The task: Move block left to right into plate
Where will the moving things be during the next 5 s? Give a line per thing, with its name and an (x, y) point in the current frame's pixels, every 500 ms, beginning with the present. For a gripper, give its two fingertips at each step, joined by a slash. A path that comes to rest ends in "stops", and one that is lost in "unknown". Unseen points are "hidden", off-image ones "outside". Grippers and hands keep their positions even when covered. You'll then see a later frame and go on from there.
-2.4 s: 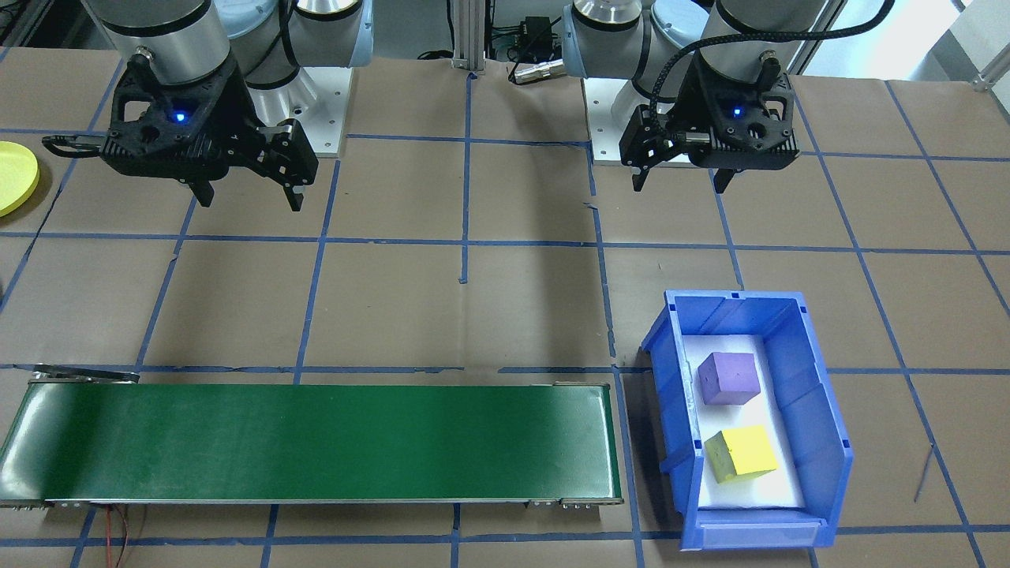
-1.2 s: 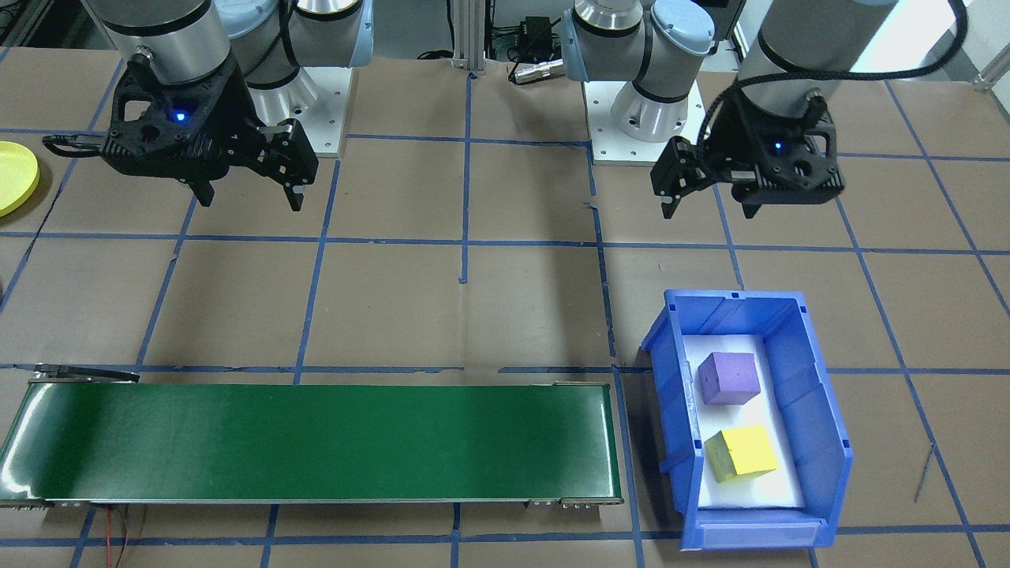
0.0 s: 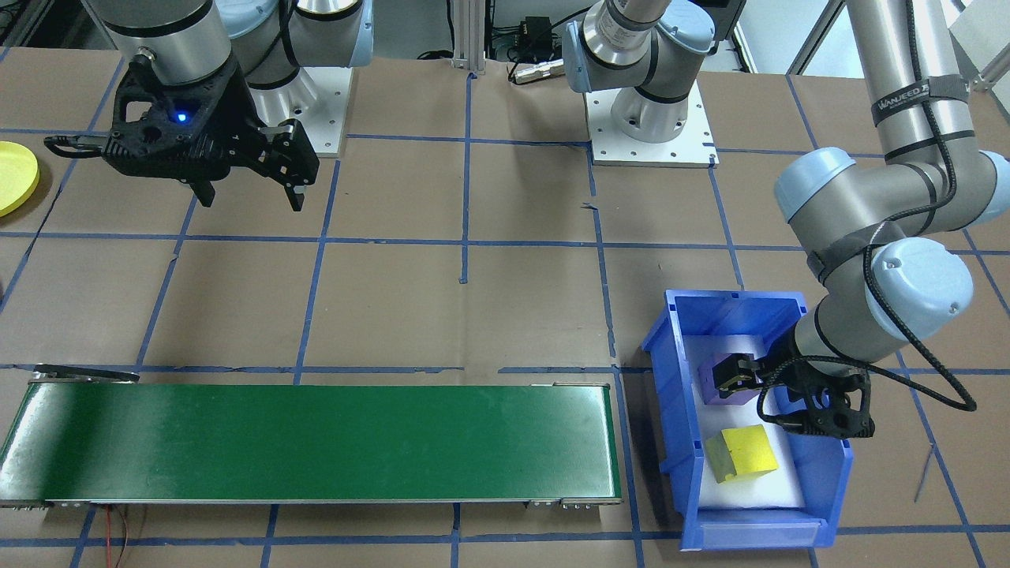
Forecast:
purple block: (729, 379) (729, 379) (729, 379) (716, 386) (696, 397) (677, 408) (611, 436) (570, 444) (545, 440) (519, 436) (495, 435)
robot's left gripper: (790, 397)/(725, 394) (768, 390)/(709, 387) (737, 389)/(723, 389) (742, 374)/(733, 374) (758, 380)/(746, 382) (700, 400)/(688, 402) (620, 439)/(605, 440) (592, 432)/(534, 433) (593, 426)/(524, 427) (671, 411)/(598, 412) (784, 444)/(714, 447)
robot's right gripper: (296, 204)/(213, 200) (296, 204)/(214, 200) (296, 204)/(214, 200) (296, 204)/(214, 200) (297, 204)/(214, 200) (297, 204)/(214, 200) (297, 204)/(215, 200) (297, 204)/(215, 200) (297, 204)/(215, 200) (297, 204)/(215, 200) (275, 208)/(191, 202)

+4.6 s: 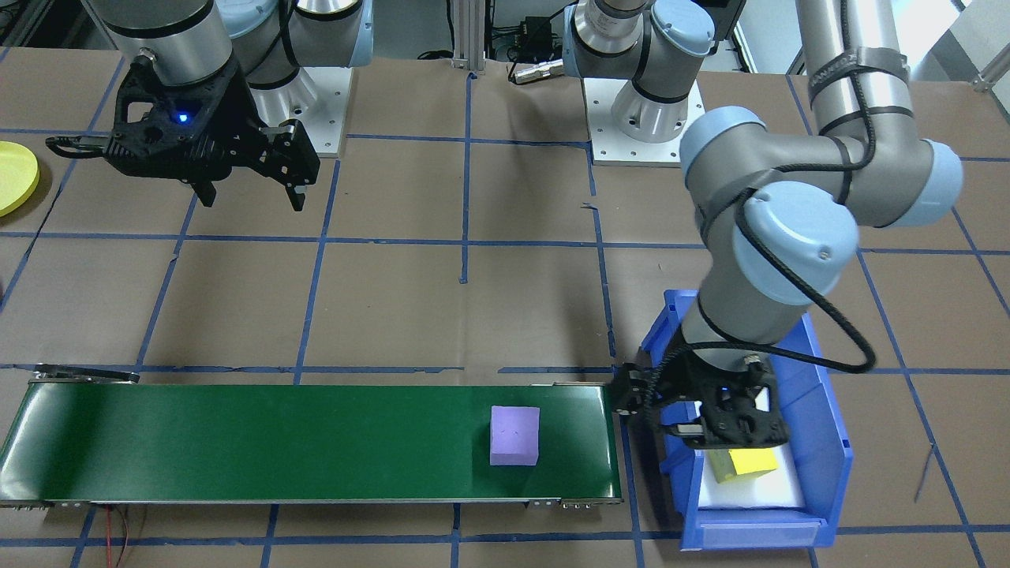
purple block: (514, 435) (490, 435) (465, 435) (440, 435) (415, 435) (389, 435) (365, 435) (341, 435) (317, 435) (293, 435) (269, 435)
yellow block: (740, 454) (740, 454) (740, 454) (741, 452) (749, 433) (756, 414) (679, 414) (612, 418) (585, 422) (559, 425) (535, 426)
robot's left gripper: (699, 418)/(626, 419) (793, 446)/(724, 451) (792, 448)/(734, 461) (751, 448)/(733, 453) (752, 447)/(745, 448) (764, 410)/(757, 412) (695, 382)/(686, 383) (600, 413)/(591, 413) (601, 422)/(543, 422) (608, 412)/(541, 411) (660, 340)/(586, 342)
robot's right gripper: (296, 204)/(213, 200) (264, 210)/(179, 203) (220, 220)/(138, 207) (235, 224)/(157, 212) (226, 244)/(153, 230) (196, 276)/(132, 259) (166, 335)/(104, 319) (178, 364)/(119, 347) (152, 396)/(86, 386) (172, 415)/(108, 412) (198, 417)/(139, 416)

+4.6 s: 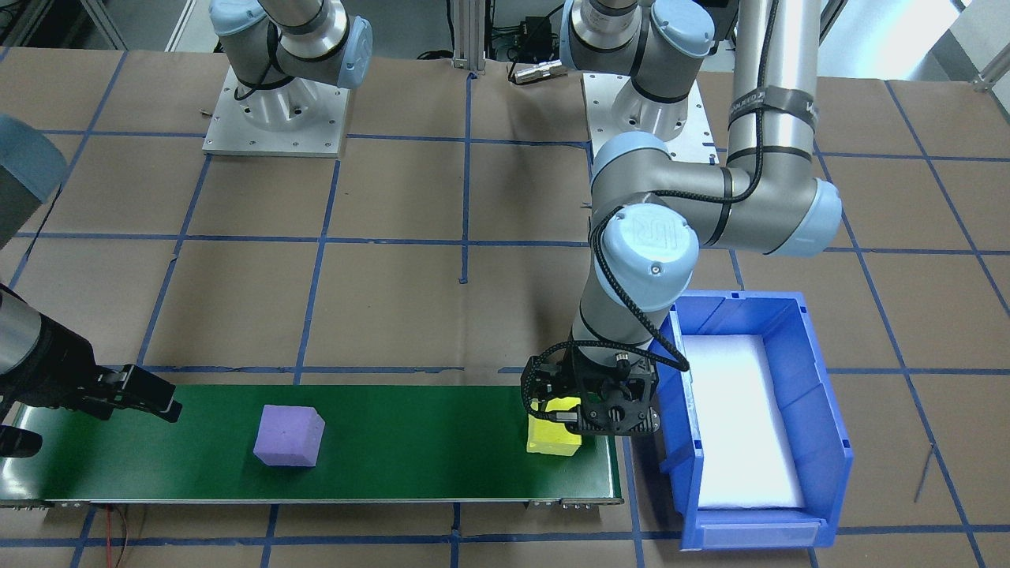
purple block: (289, 435) (264, 435) (241, 435) (222, 435) (204, 435) (193, 435) hidden hidden hidden hidden hidden
yellow block: (554, 426) (530, 426) (506, 426) (481, 426) (455, 426) (430, 426) (405, 426) (380, 426) (355, 426) (330, 426) (305, 426)
robot's left gripper: (612, 406)/(544, 405) (678, 318)/(603, 320) (742, 220)/(665, 226) (749, 200)/(671, 206) (749, 194)/(670, 200) (756, 196)/(678, 203) stops
robot's right gripper: (177, 415)/(114, 413) (202, 421)/(144, 419) (217, 429)/(162, 425) (228, 434)/(174, 438) (230, 428)/(194, 431) (196, 430)/(177, 431) (50, 413)/(28, 412) outside outside outside outside

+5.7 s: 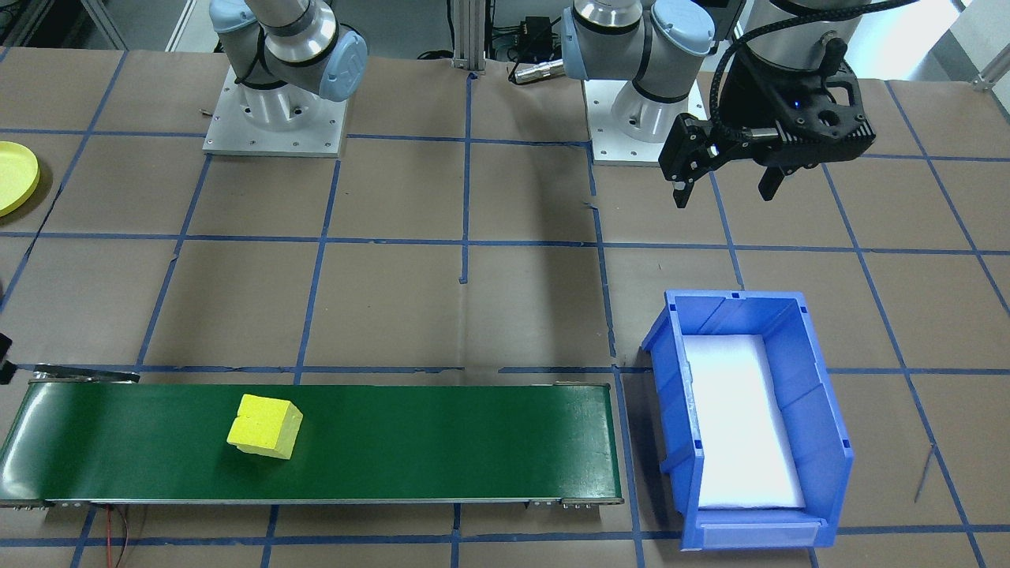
yellow block: (265, 426) (240, 426) (221, 426) (206, 427) (191, 427) (136, 411) (82, 393) hidden hidden hidden hidden
robot's right gripper: (6, 376)/outside (137, 418)/(84, 414) (193, 418)/(150, 416) (210, 429)/(171, 430) (214, 436)/(191, 437) (181, 431)/(158, 432) (88, 365)/(62, 370) (12, 244)/outside outside outside outside

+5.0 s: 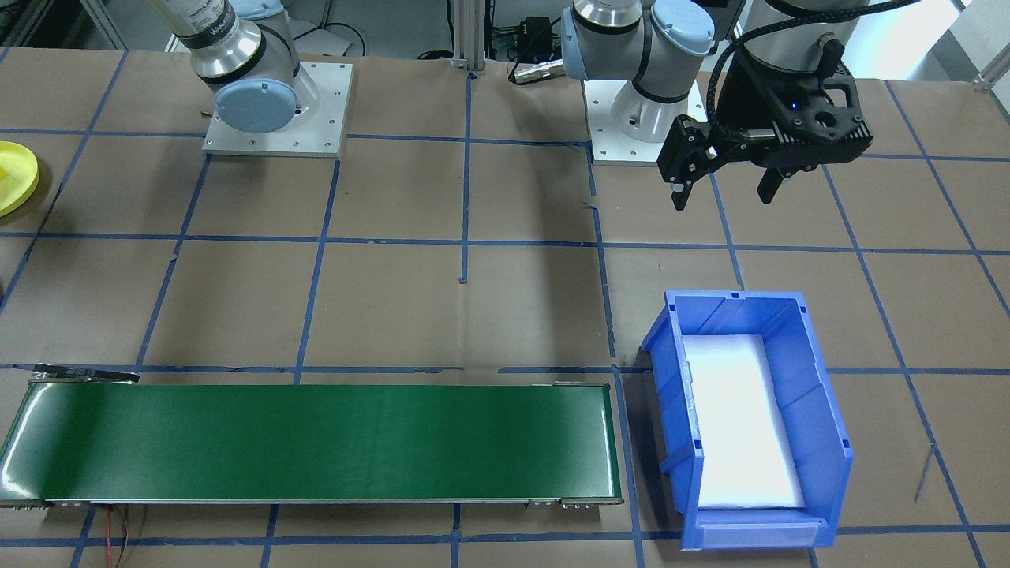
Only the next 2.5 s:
robot's right gripper: outside outside outside (65, 167)/outside (263, 174)/(179, 164) (277, 199)/(195, 187)

